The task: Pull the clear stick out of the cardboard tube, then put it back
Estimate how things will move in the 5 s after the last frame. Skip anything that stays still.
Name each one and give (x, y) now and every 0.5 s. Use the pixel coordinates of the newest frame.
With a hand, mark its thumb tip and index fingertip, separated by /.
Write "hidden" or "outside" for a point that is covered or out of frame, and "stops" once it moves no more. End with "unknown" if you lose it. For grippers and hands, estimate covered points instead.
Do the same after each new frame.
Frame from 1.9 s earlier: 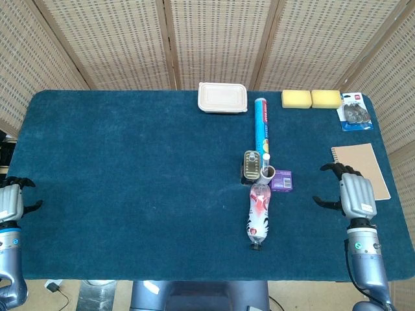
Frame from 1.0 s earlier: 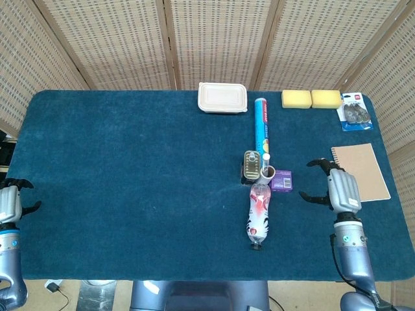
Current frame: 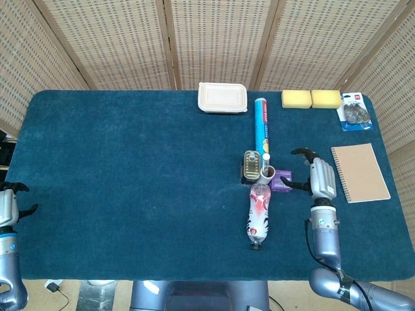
right robot hand: (281, 177)/(291, 153) (266, 181)/(273, 157) (259, 181)/(267, 155) (255, 180)/(262, 155) (255, 178)/(260, 156) (256, 176)/(261, 157) (257, 174)/(263, 157) (260, 173)/(265, 157) (260, 173)/(265, 160) (258, 173)/(263, 163) (255, 170)/(261, 160)

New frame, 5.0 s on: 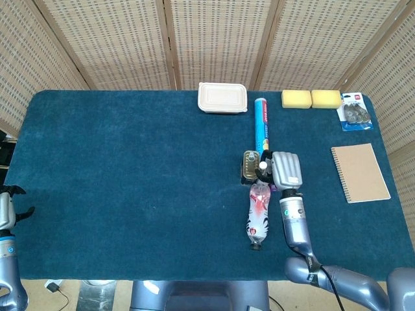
clear stick with white cap: (263, 172) (264, 169) (265, 166) (270, 162) (272, 161) (275, 158) (305, 146) (323, 147) (329, 148) stops
right robot hand: (255, 170)/(261, 160) (255, 165)/(261, 156) (256, 161)/(263, 153) (261, 158)/(268, 150) (264, 156)/(270, 150) (267, 151)/(274, 149) (293, 138)/(300, 138) (311, 139)/(319, 140) (316, 141)/(324, 143) (314, 143)/(322, 145) (317, 141)/(325, 144)

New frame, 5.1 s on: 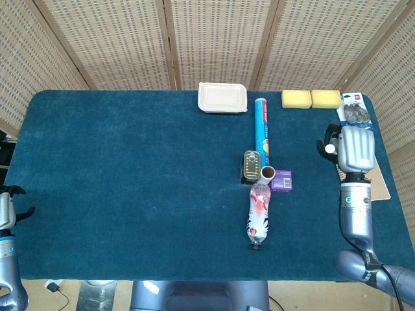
clear stick with white cap: (329, 150) (328, 149) (322, 152) (323, 154) (317, 160) (305, 162) (293, 162) (285, 161) (273, 164) (266, 164) (268, 161)
right robot hand: (318, 141)/(326, 143) (319, 139)/(326, 141) (311, 142)/(318, 144) (311, 144)/(319, 147) (301, 152)/(310, 154) (288, 157)/(297, 157) (277, 159)/(286, 158) (270, 159)/(279, 157) (259, 162)/(267, 159) (251, 161)/(259, 158) (254, 156)/(263, 154)

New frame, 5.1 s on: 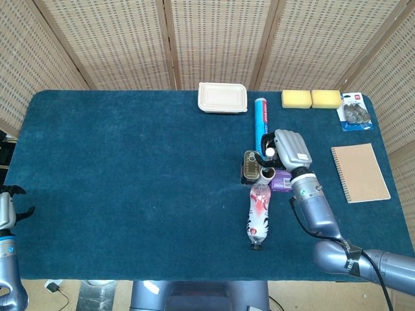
clear stick with white cap: (268, 160) (273, 162) (271, 164) (266, 166) (262, 167) (261, 166) (262, 167) stops
right robot hand: (255, 155)/(264, 153) (261, 157)/(269, 155) (260, 159)/(268, 157) (254, 162)/(262, 157) (250, 162)/(257, 155) (249, 161)/(255, 153) (250, 163)/(257, 155) (250, 166)/(257, 156) (253, 166)/(257, 155) (254, 167)/(256, 153) (256, 168)/(258, 149)

